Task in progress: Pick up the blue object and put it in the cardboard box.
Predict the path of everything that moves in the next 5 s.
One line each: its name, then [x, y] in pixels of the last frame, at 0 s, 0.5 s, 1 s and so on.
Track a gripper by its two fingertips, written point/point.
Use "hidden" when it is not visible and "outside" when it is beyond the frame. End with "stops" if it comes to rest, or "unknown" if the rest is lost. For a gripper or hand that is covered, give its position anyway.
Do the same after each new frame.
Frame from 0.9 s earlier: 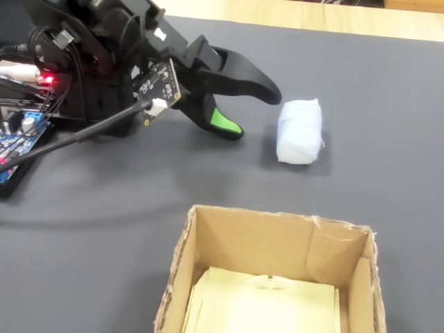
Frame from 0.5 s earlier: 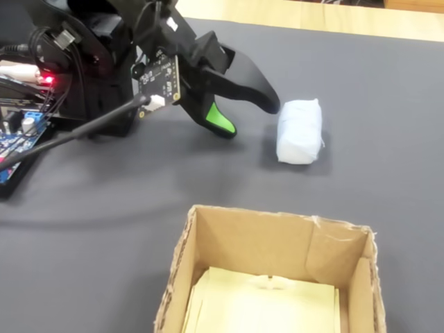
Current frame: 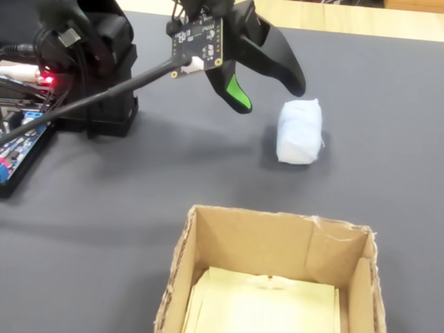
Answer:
light blue yarn-wrapped block: [300, 132] [300, 132] [305, 130] [309, 116] [305, 126] [292, 197] [279, 268] [270, 310] stops
black robot gripper: [248, 110]/[300, 93] [270, 123]/[328, 118] [283, 135]/[333, 125] [292, 128]/[337, 112] [293, 121]/[336, 99] [295, 155]/[331, 133] [297, 188]/[326, 167] [295, 185]/[322, 160] [287, 129]/[320, 93] [258, 124]/[294, 90] [241, 135]/[277, 105]

